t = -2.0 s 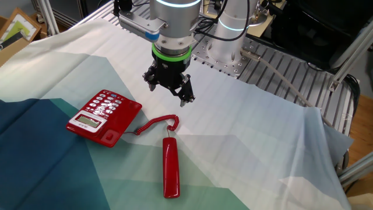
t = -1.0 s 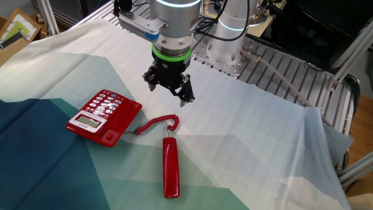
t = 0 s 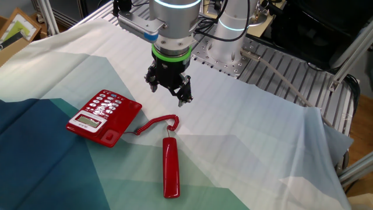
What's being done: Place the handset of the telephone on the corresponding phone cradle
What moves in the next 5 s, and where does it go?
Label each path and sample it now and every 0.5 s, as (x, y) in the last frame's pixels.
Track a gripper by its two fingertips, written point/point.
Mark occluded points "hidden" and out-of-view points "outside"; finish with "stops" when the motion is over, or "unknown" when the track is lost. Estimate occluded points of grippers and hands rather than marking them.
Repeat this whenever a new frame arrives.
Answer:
black two-finger gripper: (153, 92)/(180, 106) (153, 92)/(180, 106) (164, 100)/(168, 103) (164, 100)/(167, 103) (164, 100)/(167, 103) (164, 100)/(167, 103) (165, 101)/(168, 104) (167, 104)/(170, 107) (167, 104)/(170, 107) (167, 104)/(170, 107) (163, 130)/(167, 131)

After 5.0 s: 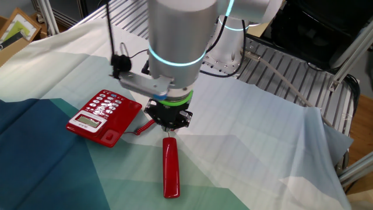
black two-finger gripper: (163, 130)/(167, 131) (164, 130)/(167, 131) (163, 132)/(167, 133) (161, 132)/(164, 134) (161, 132)/(164, 134) (161, 133)/(164, 134) (161, 134)/(164, 135) (161, 134)/(164, 135) (161, 135)/(164, 136) (159, 134)/(166, 137) (153, 132)/(171, 139)

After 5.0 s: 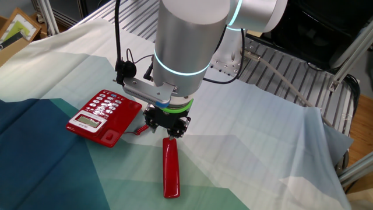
black two-finger gripper: (153, 132)/(171, 139) (151, 131)/(173, 140) (151, 131)/(174, 141) (150, 131)/(173, 140) (150, 131)/(172, 141) (151, 132)/(172, 141) (153, 133)/(170, 140) (155, 134)/(171, 140) (164, 142)/(180, 149) (164, 149)/(181, 157) (164, 149)/(181, 157)

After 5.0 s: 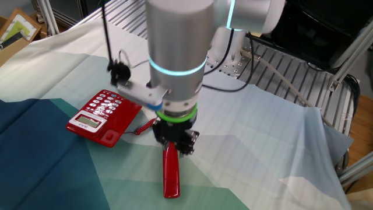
black two-finger gripper: (164, 149)/(181, 157) (163, 163)/(180, 171) (158, 168)/(174, 175) (156, 166)/(172, 174) (156, 166)/(172, 173) (156, 165)/(171, 174) (155, 167)/(172, 175) (156, 170)/(173, 176) (156, 172)/(173, 177) (156, 172)/(173, 177) (153, 170)/(175, 178)

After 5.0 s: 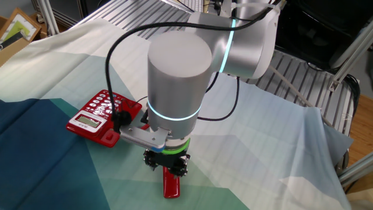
black two-finger gripper: (153, 170)/(175, 178) (153, 170)/(175, 178) (154, 168)/(177, 177) (154, 164)/(180, 173) (154, 165)/(180, 174) (154, 165)/(180, 174) (154, 165)/(181, 174) (154, 165)/(181, 174) (154, 165)/(181, 174) (154, 165)/(181, 174) (158, 163)/(180, 173)

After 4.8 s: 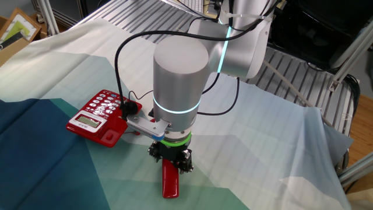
red telephone handset: (170, 167) (169, 168) (168, 168) (167, 170) (166, 171) (166, 171) (165, 167) (165, 163) (164, 159) stops
black two-finger gripper: (157, 162)/(181, 174) (159, 163)/(178, 172) (160, 164)/(177, 172) (160, 165)/(176, 172) (160, 166)/(175, 172) (160, 166)/(175, 172) (160, 162)/(175, 169) (159, 158)/(174, 165) (158, 155)/(174, 162) stops

